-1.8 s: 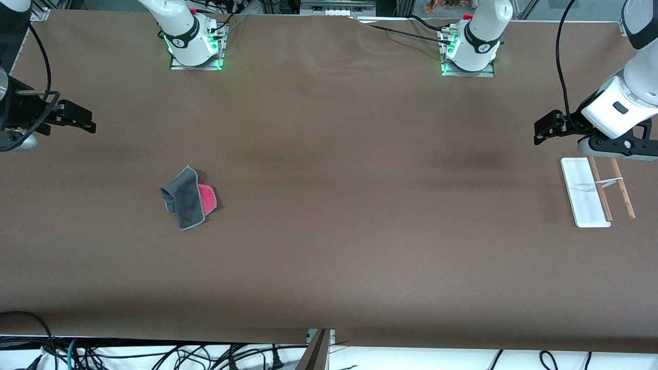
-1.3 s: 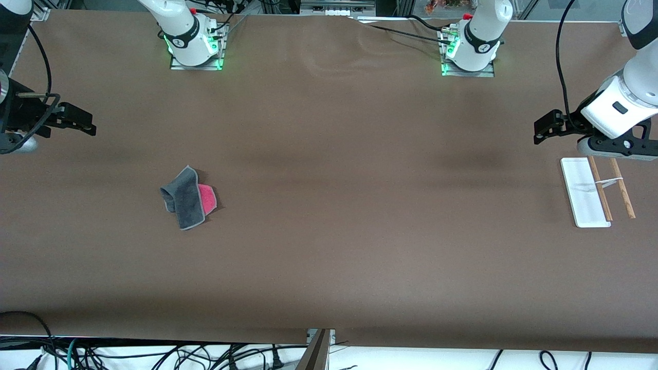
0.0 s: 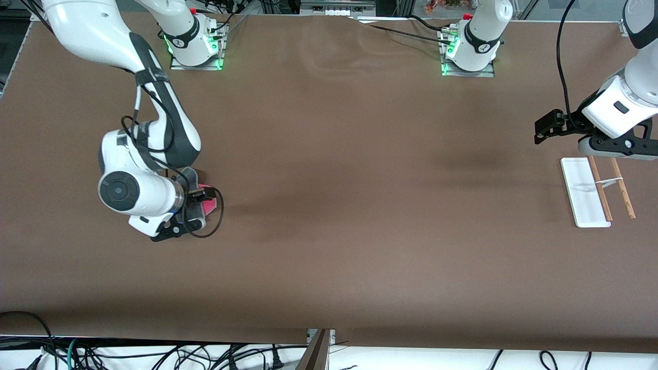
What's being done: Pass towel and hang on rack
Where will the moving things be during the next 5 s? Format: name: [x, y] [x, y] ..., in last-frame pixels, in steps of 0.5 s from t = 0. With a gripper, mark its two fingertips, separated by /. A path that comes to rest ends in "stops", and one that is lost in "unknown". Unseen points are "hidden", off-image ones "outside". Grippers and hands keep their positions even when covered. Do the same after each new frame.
grey and pink towel: [188, 198] [188, 198] [188, 198] [188, 198] [188, 198] [190, 200] [198, 205] [215, 208] [258, 208] [296, 208] [316, 199]
robot's left gripper: [536, 140]/[577, 144] [537, 140]/[577, 144] [537, 140]/[577, 144] [538, 140]/[578, 144] [538, 140]/[578, 144] [538, 140]/[578, 144] [538, 140]/[578, 144] [538, 140]/[578, 144] [538, 140]/[578, 144] [536, 139]/[576, 143] [525, 129]/[562, 134]
robot's right gripper: [178, 205]/[208, 197] [200, 211]/[227, 203] [204, 212]/[230, 204] [203, 208]/[230, 203] [206, 205]/[227, 202] [213, 202]/[218, 202] [213, 200]/[213, 200] [206, 200]/[206, 200] [245, 193]/[245, 193] [291, 181]/[292, 181] [318, 176]/[319, 176]

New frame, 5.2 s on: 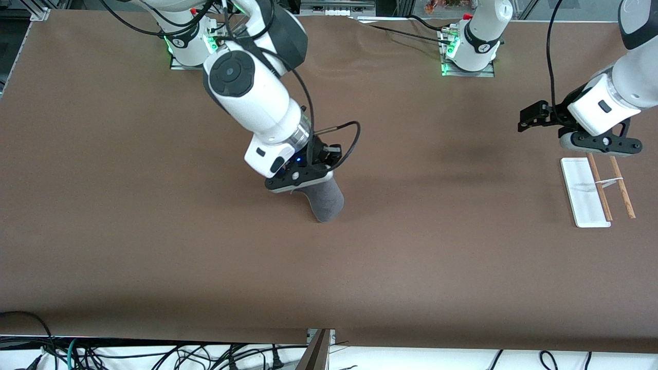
grey and pink towel: [323, 196] [327, 194] [332, 191] [336, 188] [339, 185] [342, 182] [342, 180] [342, 180] [352, 212] [368, 204] [414, 200]
robot's left gripper: [519, 128]/[556, 133] [491, 121]/[521, 140] [465, 142]/[479, 173] [421, 172]/[427, 205] [380, 185]/[384, 216] [362, 184]/[364, 214] [350, 193]/[351, 200] [351, 196]/[351, 197] [357, 197]/[357, 198] [377, 191]/[377, 192] [427, 188]/[427, 189]
robot's right gripper: [327, 173]/[328, 173] [341, 165]/[342, 165] [341, 164]/[342, 163] [342, 160]/[342, 160] [350, 153]/[351, 153] [354, 150]/[355, 150] [354, 149]/[355, 149] [354, 150]/[355, 150] [327, 163]/[356, 153] [271, 184]/[309, 174] [210, 186]/[248, 179]

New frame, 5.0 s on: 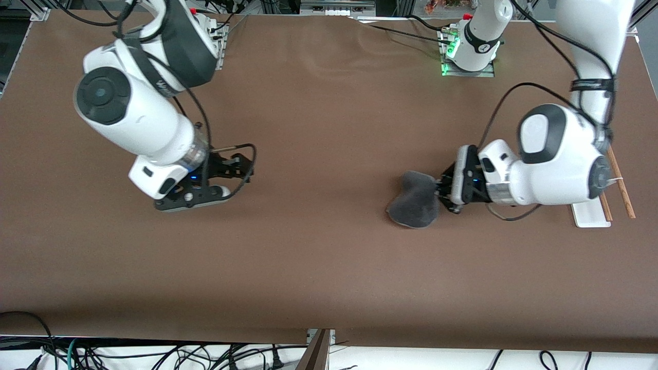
grey and pink towel: [414, 200] [490, 203] [560, 200] [591, 187] [604, 182] [603, 180] [601, 179] stops
robot's left gripper: [428, 188]/[428, 189] [511, 190]/[511, 191] [592, 185]/[592, 186] [626, 173]/[626, 174] [651, 171]/[651, 171] [649, 174]/[649, 175] [650, 171]/[655, 184] outside outside [596, 159]/[633, 182] [560, 139]/[602, 145]
robot's right gripper: [210, 186]/[247, 179] [120, 167]/[160, 167] [64, 144]/[110, 142] [56, 119]/[102, 117] [60, 118]/[104, 115] [47, 119]/[92, 116] stops

